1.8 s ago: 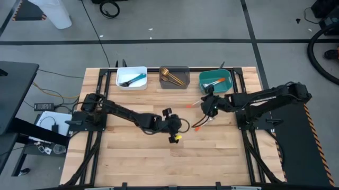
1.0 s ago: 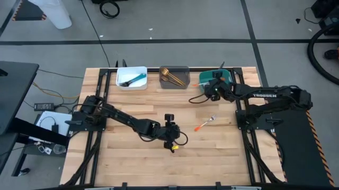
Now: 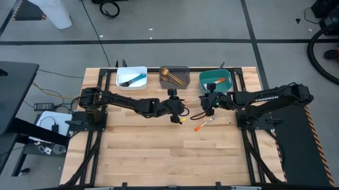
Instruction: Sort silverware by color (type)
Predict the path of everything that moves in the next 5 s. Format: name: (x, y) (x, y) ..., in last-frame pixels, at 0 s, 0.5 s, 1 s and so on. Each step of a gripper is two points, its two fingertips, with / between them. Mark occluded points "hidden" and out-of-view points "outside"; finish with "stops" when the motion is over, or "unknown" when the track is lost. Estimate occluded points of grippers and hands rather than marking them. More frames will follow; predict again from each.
orange-handled fork: (195, 99) (193, 100) (193, 100) (190, 102) (186, 103) (185, 103) (185, 103) (186, 103) hidden hidden hidden
robot's left gripper: (184, 100)/(184, 105) (184, 101)/(184, 105) (184, 102)/(184, 103) (183, 101)/(183, 101) (182, 101)/(182, 102) (184, 101)/(184, 101) (186, 100)/(186, 100) (184, 98)/(184, 101) (175, 102)/(175, 106) (169, 110)/(169, 113) (160, 111)/(161, 114)
robot's right gripper: (200, 96)/(200, 96) (198, 97)/(198, 97) (197, 97)/(197, 97) (196, 98)/(197, 92) (192, 100)/(192, 95) (192, 100)/(192, 97) (192, 99)/(192, 97) (193, 99)/(193, 99) (197, 99)/(197, 98) (204, 90)/(204, 90) (209, 83)/(209, 83)

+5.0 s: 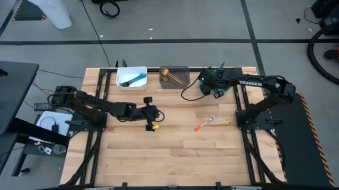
robot's right gripper: (209, 83)/(209, 83) (210, 83)/(210, 83) (211, 84)/(210, 81) (209, 83)/(208, 80) (203, 93)/(203, 90) (200, 107)/(200, 104) (202, 118)/(201, 115) (207, 123)/(206, 121) (207, 125)/(206, 124) (205, 122)/(205, 122) (207, 106)/(207, 106)

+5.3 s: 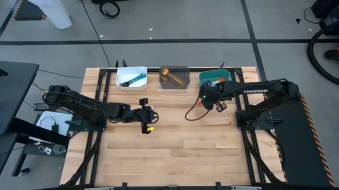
orange-handled fork: (208, 98) (211, 90) (209, 89) (209, 84) (210, 82) (211, 80) (213, 82) hidden hidden hidden (214, 87)
robot's left gripper: (157, 113)/(157, 116) (156, 114)/(157, 117) (156, 114)/(156, 117) (159, 114)/(159, 117) (159, 114)/(159, 117) (159, 114)/(159, 117) (158, 114)/(158, 117) (157, 114)/(158, 117) (157, 114)/(158, 117) (157, 113)/(158, 116) (149, 107)/(149, 110)
robot's right gripper: (209, 97)/(209, 97) (211, 89)/(211, 89) (209, 89)/(209, 89) (208, 84)/(208, 84) (211, 79)/(211, 79) (212, 78)/(212, 78) (214, 78)/(214, 78) (215, 81)/(215, 81) (213, 84)/(213, 84) (213, 85)/(212, 83) (205, 82)/(204, 79)

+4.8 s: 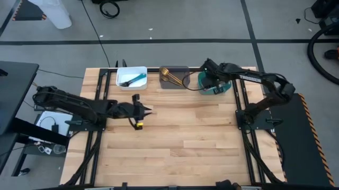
robot's left gripper: (152, 110)/(152, 113) (146, 105)/(147, 108) (141, 103)/(141, 106) (136, 98)/(137, 101) (135, 102)/(135, 105) (136, 107)/(136, 110) (135, 105)/(135, 106) stops
robot's right gripper: (210, 82)/(209, 79) (202, 83)/(203, 80) (200, 84)/(201, 82) (202, 87)/(202, 86) (203, 93)/(203, 92) (205, 101)/(205, 101) (210, 104)/(210, 104) stops

